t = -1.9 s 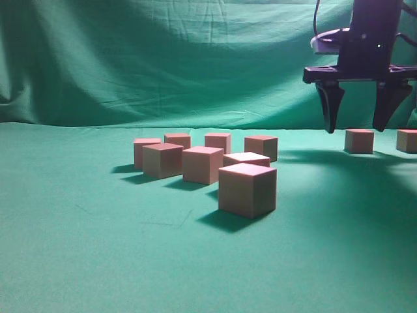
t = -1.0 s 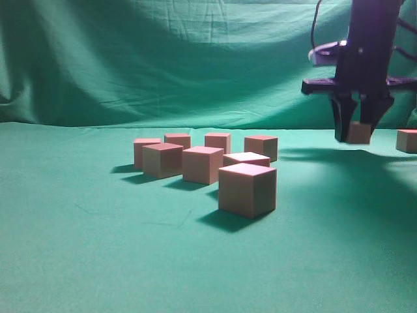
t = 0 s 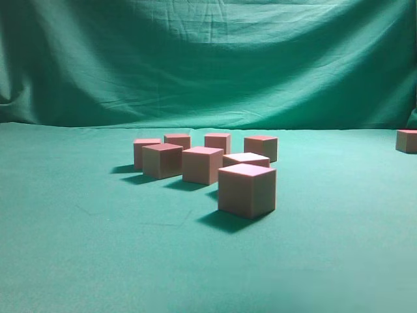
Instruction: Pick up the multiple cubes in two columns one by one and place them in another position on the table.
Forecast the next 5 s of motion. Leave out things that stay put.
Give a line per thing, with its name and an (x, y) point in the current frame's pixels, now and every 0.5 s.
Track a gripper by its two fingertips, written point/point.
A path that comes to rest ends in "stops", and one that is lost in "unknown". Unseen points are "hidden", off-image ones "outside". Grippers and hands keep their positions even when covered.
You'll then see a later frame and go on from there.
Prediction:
pink cube: hidden hidden hidden (165, 114) (165, 167) (164, 197) stops
black robot gripper: outside outside outside (137, 140)/(168, 134) (142, 194)/(168, 183) (141, 213)/(167, 198) (130, 111)/(174, 103) outside outside outside (408, 87)/(416, 86)

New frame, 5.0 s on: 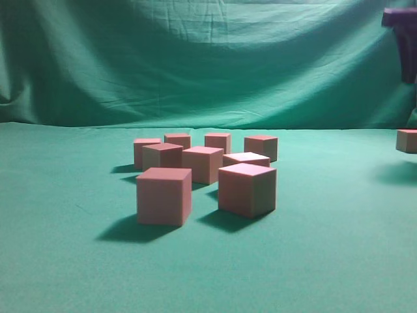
pink cube: (409, 141) (409, 141) (409, 141) hidden hidden hidden (98, 76) (101, 115) (104, 170) (103, 186) (102, 188)
black robot gripper: (409, 83)/(416, 82) (391, 132)/(416, 131) (393, 151)/(416, 149) outside outside outside (68, 98)/(123, 98) (73, 138)/(126, 133) (78, 193)/(128, 182) (75, 211)/(130, 195) (48, 223)/(150, 192)

